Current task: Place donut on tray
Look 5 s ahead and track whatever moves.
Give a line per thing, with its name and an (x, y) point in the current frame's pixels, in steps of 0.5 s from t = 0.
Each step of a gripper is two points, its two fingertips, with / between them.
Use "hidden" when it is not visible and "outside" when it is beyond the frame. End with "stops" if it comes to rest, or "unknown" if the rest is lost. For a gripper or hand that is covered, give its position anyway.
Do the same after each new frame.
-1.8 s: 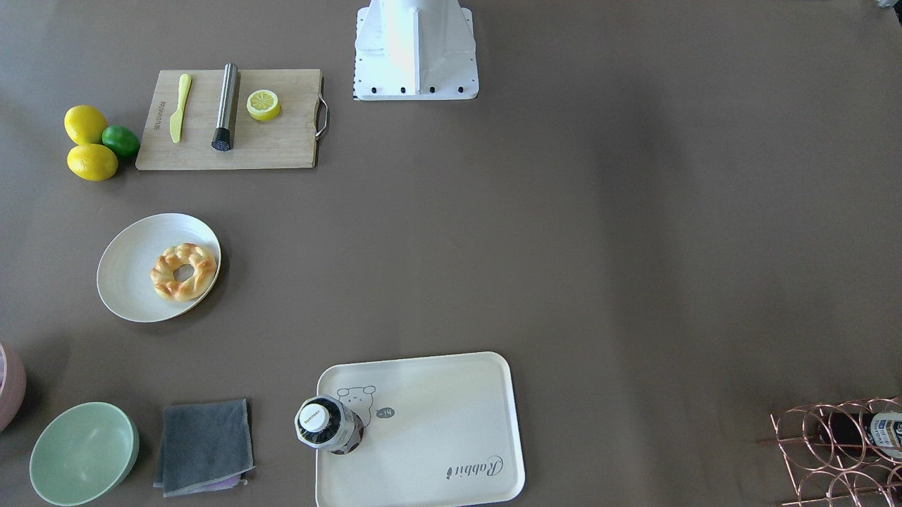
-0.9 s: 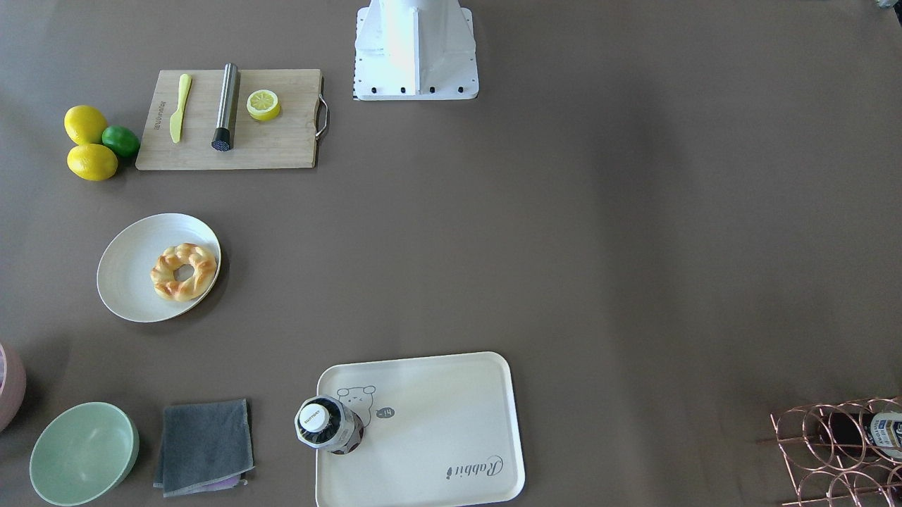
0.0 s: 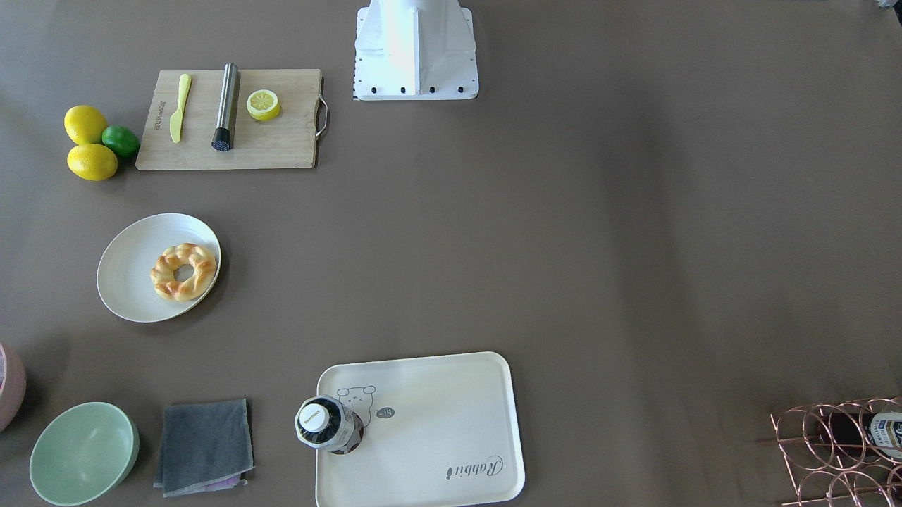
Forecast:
white round plate: (159, 268) (159, 268) (159, 268) (159, 268) (159, 268) (159, 268) (163, 267) (180, 263) (197, 260) (243, 249) (348, 224)
golden twisted donut: (183, 272) (183, 272) (183, 272) (183, 272) (183, 272) (183, 272) (187, 270) (204, 264) (221, 258) (266, 246) (367, 222)
robot's left gripper: outside outside outside outside outside outside outside outside outside outside outside/(881, 169)
robot's right gripper: outside outside outside outside outside (91, 254)/(41, 257) (122, 250)/(77, 252) (123, 254)/(106, 254) (124, 254)/(122, 254) (178, 256)/(176, 256) (281, 245)/(280, 245)

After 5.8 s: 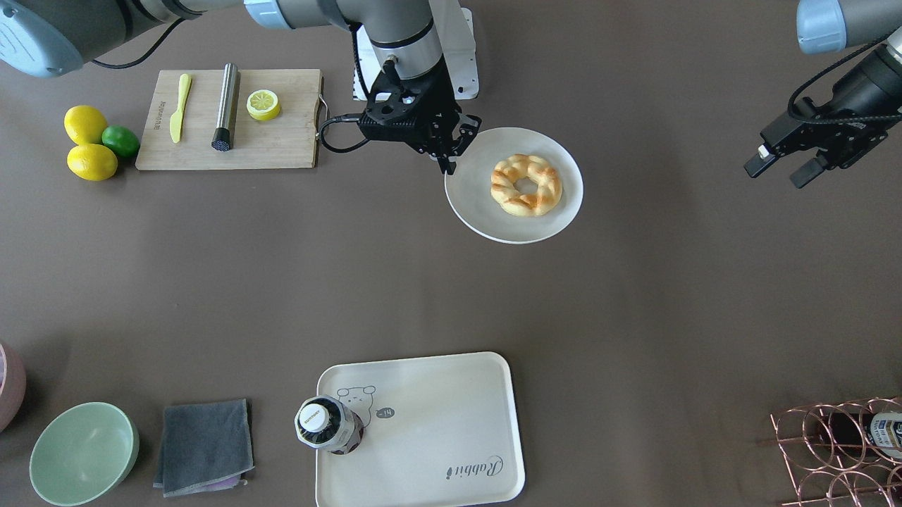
white round plate: (513, 184) (579, 183) (602, 185) (605, 187) (607, 189) (606, 191) (589, 225) (557, 293) (525, 362) (477, 410) (436, 437)
golden twisted donut: (526, 184) (591, 184) (613, 186) (616, 188) (619, 190) (617, 191) (600, 223) (567, 288) (534, 353) (487, 400) (447, 427)
robot's left gripper: (795, 183)/(751, 174) (725, 190)/(681, 180) (700, 193)/(662, 184) (685, 194)/(662, 188) (676, 192)/(656, 188) (665, 189)/(664, 189) (667, 194)/(666, 193) (647, 248)/(646, 248) (590, 323)/(589, 324) (505, 356)/(505, 357) (470, 383)/(469, 384)
robot's right gripper: (449, 171)/(447, 171) (522, 161)/(520, 161) (542, 161)/(540, 161) (543, 164)/(541, 163) (542, 165)/(540, 165) (541, 165)/(539, 165) (541, 165)/(530, 164) (471, 185)/(418, 182) (298, 253)/(236, 256) (120, 271)/(50, 283) (31, 258)/outside

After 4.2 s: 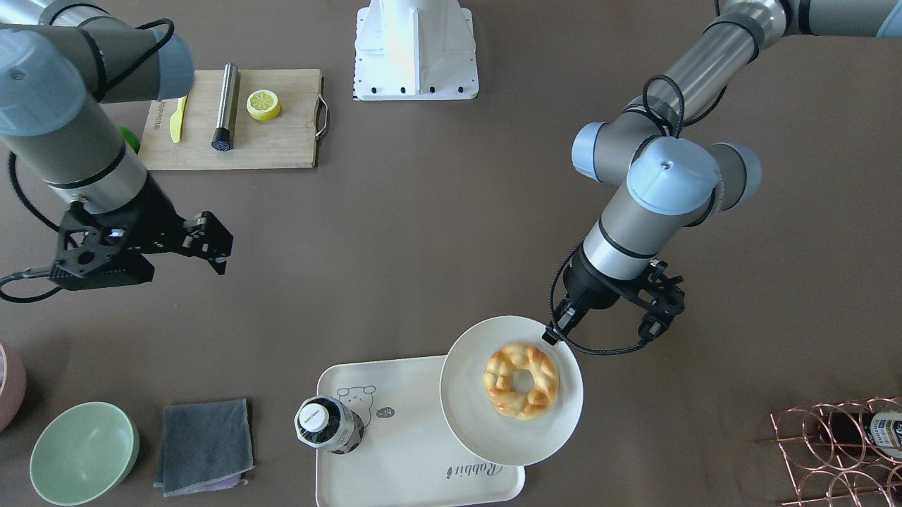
white round plate: (512, 390) (454, 424) (436, 440) (435, 441) (432, 440) stops
golden twisted donut: (520, 380) (464, 413) (447, 431) (445, 434) stops
robot's left gripper: (550, 339)/(549, 340) (482, 368)/(481, 369) (474, 389)/(473, 391) (482, 376)/(466, 390) (577, 313)/(539, 334) (761, 282)/(717, 287) outside/(855, 239) outside outside outside outside
robot's right gripper: (219, 268)/(153, 275) (71, 266)/(1, 280) (15, 257)/outside outside outside outside outside stops

